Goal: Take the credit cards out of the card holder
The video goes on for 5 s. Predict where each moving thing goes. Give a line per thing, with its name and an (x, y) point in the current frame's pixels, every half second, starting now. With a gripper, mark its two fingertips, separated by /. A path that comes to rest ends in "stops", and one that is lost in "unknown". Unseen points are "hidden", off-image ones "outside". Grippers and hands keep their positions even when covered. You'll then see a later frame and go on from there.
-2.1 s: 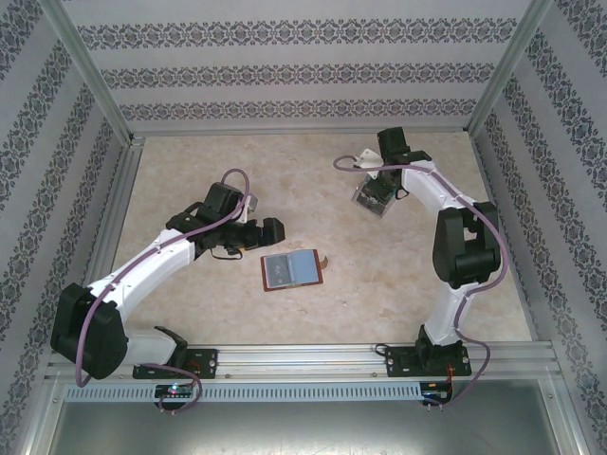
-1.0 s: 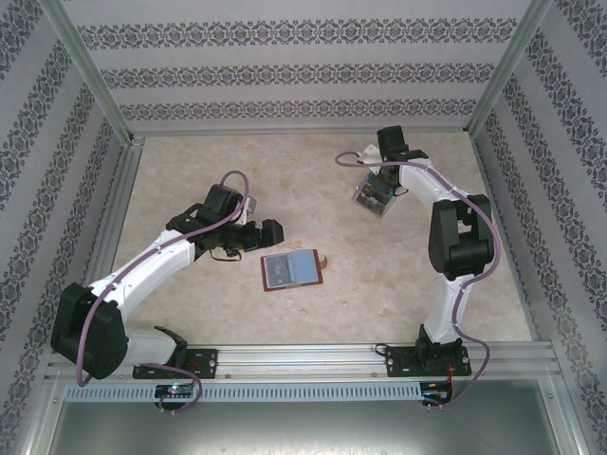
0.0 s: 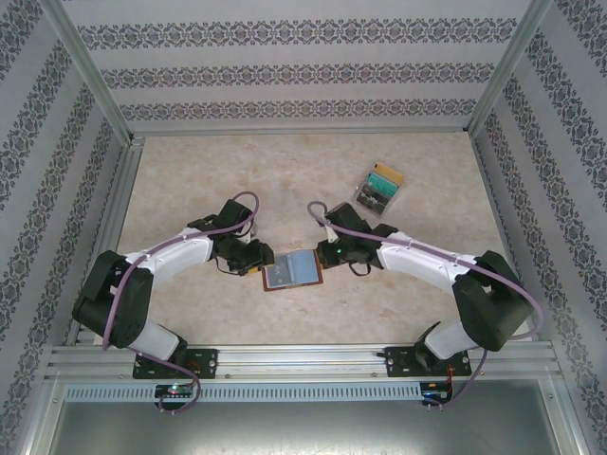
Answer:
robot's left gripper: (260, 269)/(272, 264) (263, 270)/(274, 266) (266, 273)/(276, 268) (268, 273)/(280, 268) (269, 272)/(294, 260) stops
robot's right gripper: (321, 254)/(324, 254) (313, 267)/(317, 267) (311, 270)/(315, 269) (310, 270)/(315, 269) (310, 270)/(314, 269) (316, 265)/(323, 264) (316, 260)/(325, 259) (315, 264)/(323, 263) (315, 270)/(319, 269) stops

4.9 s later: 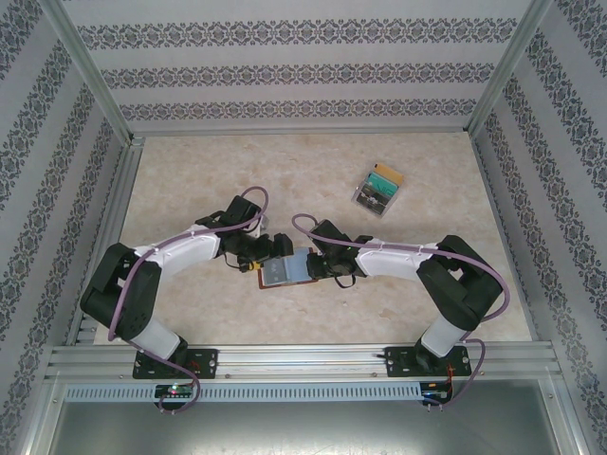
robot's left gripper: (264, 265)/(291, 255) (266, 268)/(292, 258) (270, 267)/(295, 257) (268, 267)/(294, 257) (263, 265)/(290, 255) (266, 262)/(267, 261) (265, 268)/(265, 268) stops
robot's right gripper: (312, 269)/(317, 269) (312, 269)/(317, 269) (311, 269)/(317, 269) (313, 264)/(321, 263) (306, 262)/(312, 262) (292, 260)/(297, 260) (284, 266)/(289, 266) (283, 267)/(285, 267) (290, 266)/(290, 266) (286, 266)/(290, 267) (285, 264)/(285, 264)

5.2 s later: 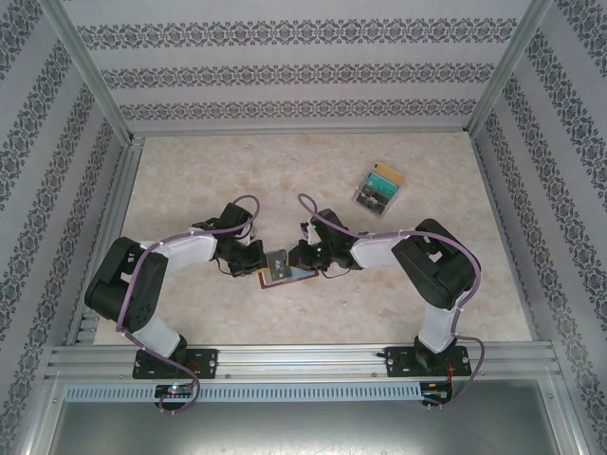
black credit card: (279, 265) (303, 248) (326, 229) (348, 201) (366, 187) (374, 192) (374, 194) stops
robot's left gripper: (266, 268)/(266, 268) (266, 268)/(266, 268) (257, 243)/(284, 233) (254, 237)/(281, 227) (251, 239)/(278, 229) (250, 243)/(277, 233) (250, 243)/(277, 233) (249, 244)/(276, 234) (247, 246)/(275, 235) (246, 247)/(274, 236) (249, 257)/(272, 247)
robot's right gripper: (289, 263)/(289, 263) (311, 252)/(311, 252) (336, 222)/(336, 222) (360, 194)/(361, 193) (369, 186)/(369, 185) (371, 188)/(371, 187) (375, 190)/(375, 189) (374, 197)/(374, 196) (375, 199)/(378, 196) (382, 193)/(388, 188) (360, 191)/(364, 189)

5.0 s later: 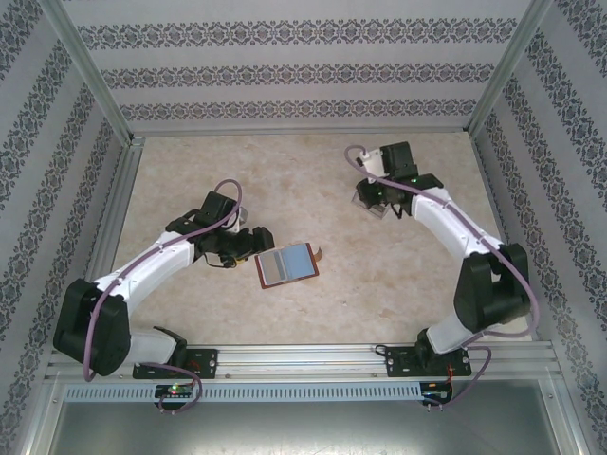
robot's left gripper: (248, 257)/(272, 247) (257, 265)/(270, 258) (261, 265)/(272, 258) (262, 268)/(274, 262) (266, 267)/(277, 260) (260, 267)/(273, 259) (263, 271)/(276, 264) (265, 270)/(278, 263) (263, 267)/(275, 261) (264, 270)/(276, 264) (268, 268)/(285, 259)
robot's right gripper: (361, 190)/(366, 188) (306, 262)/(311, 260) (307, 262)/(313, 260) (307, 264)/(313, 263) (303, 267)/(309, 266) (305, 266)/(312, 265) stops

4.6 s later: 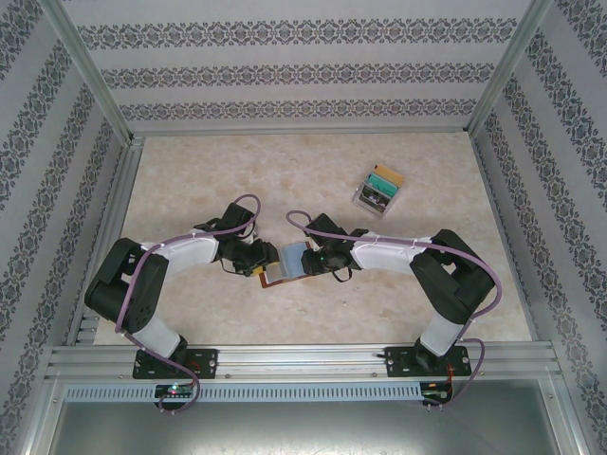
robot's left gripper: (266, 269)/(277, 263) (268, 267)/(288, 257) (262, 266)/(282, 257) (263, 268)/(281, 260) (262, 268)/(279, 260) (264, 268)/(282, 260) (272, 266)/(291, 257) (274, 266)/(298, 254) (268, 259)/(292, 249) (264, 268)/(267, 266) (264, 271)/(267, 270)
robot's right gripper: (307, 266)/(315, 265) (306, 266)/(314, 265) (305, 266)/(313, 264) (305, 266)/(313, 264) (305, 266)/(313, 264) (305, 266)/(312, 264) (305, 266)/(312, 264) (310, 267)/(320, 265) (307, 255)/(317, 254) (288, 256)/(293, 256) (283, 264)/(288, 264)

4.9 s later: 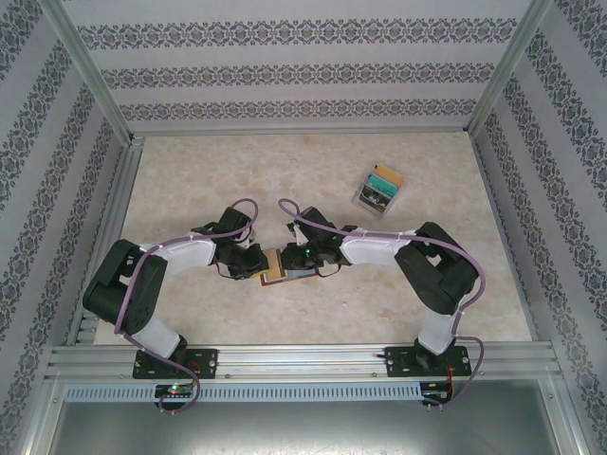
gold credit card with black stripe: (274, 264) (275, 264) (276, 263) (279, 262) (281, 262) (287, 260) (307, 250) (339, 225) (366, 198) (382, 176) (386, 171)
robot's left gripper: (264, 271)/(267, 270) (265, 271)/(267, 270) (265, 271)/(267, 271) (266, 271)/(266, 271) (267, 271)/(267, 271) (267, 271)/(267, 271) (267, 271)/(267, 271) (267, 258)/(273, 256) (257, 249)/(284, 239) (256, 245)/(283, 235) (254, 245)/(281, 235)
robot's right gripper: (283, 264)/(288, 264) (283, 262)/(288, 262) (285, 261)/(285, 261) (292, 259)/(292, 259) (287, 259)/(293, 260) (292, 259)/(292, 259) (315, 248)/(315, 248) (341, 224)/(342, 224) (373, 201)/(374, 200) (384, 176)/(385, 175) (382, 168)/(383, 167)

